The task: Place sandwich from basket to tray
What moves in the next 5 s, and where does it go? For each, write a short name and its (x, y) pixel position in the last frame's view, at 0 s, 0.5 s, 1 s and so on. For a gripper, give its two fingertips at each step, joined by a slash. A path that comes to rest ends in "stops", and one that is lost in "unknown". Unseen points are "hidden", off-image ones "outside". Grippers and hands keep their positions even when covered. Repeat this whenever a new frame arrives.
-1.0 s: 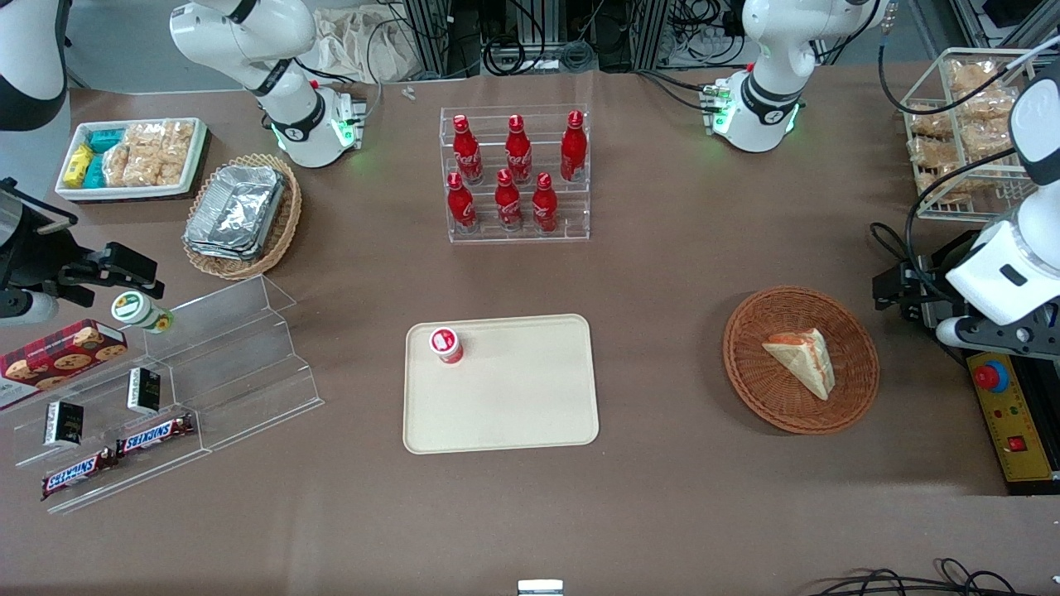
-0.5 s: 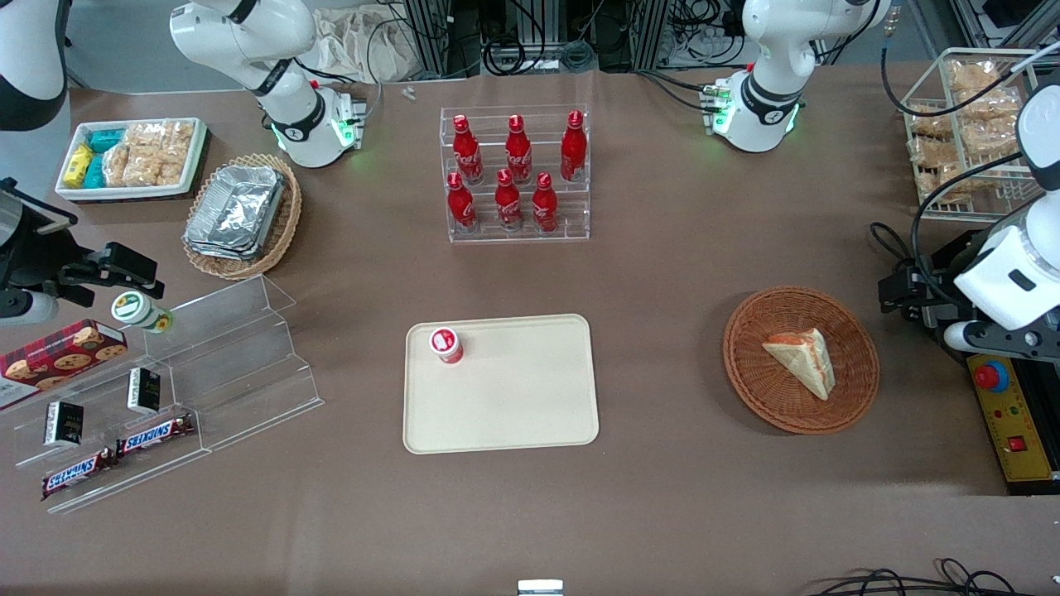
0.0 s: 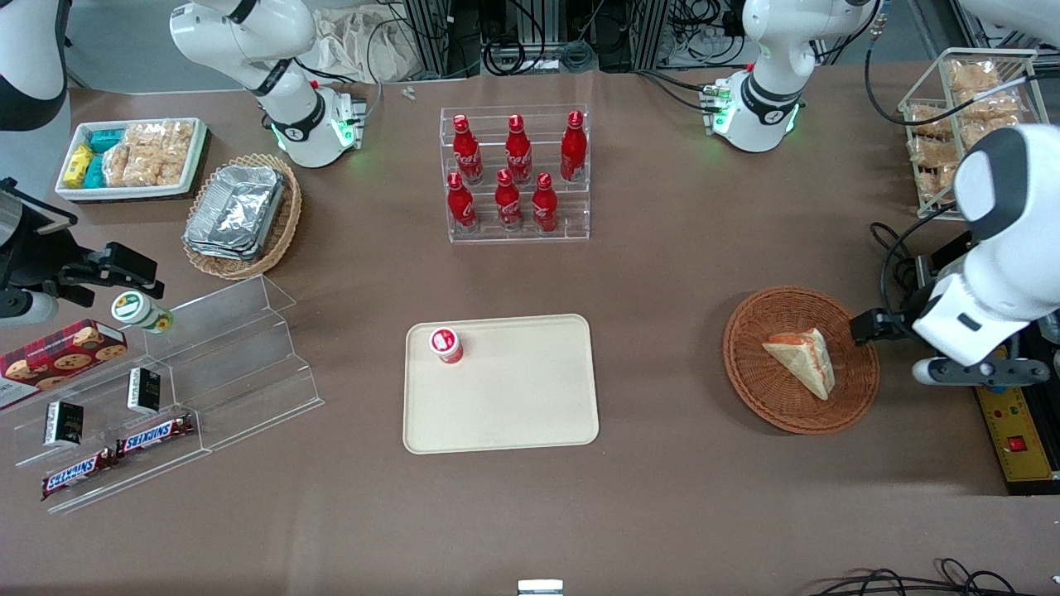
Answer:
triangular sandwich: (802, 359) (802, 359) (802, 359) (811, 358) (831, 355) (851, 352) (779, 354) (653, 358) (596, 361) (578, 364) (576, 366)
gripper: (855, 343)/(916, 342) (820, 360)/(865, 341) (802, 366)/(836, 337) (790, 364)/(820, 335) (798, 363)/(809, 351) (839, 354)/(846, 346) (819, 339)/(829, 332) (642, 339)/(653, 337) (577, 350)/(586, 350) (572, 352)/(581, 352) (562, 359)/(601, 359)

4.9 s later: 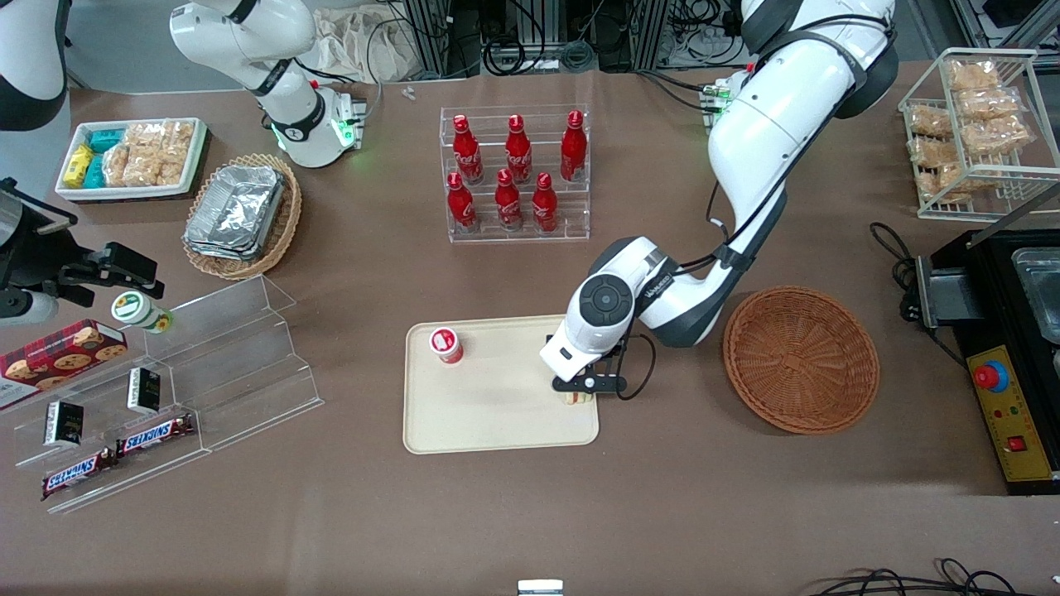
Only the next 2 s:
gripper: (565, 356)/(596, 356) (586, 380)/(635, 372) (698, 372)/(752, 358) (757, 330)/(814, 320) (802, 326)/(860, 319)

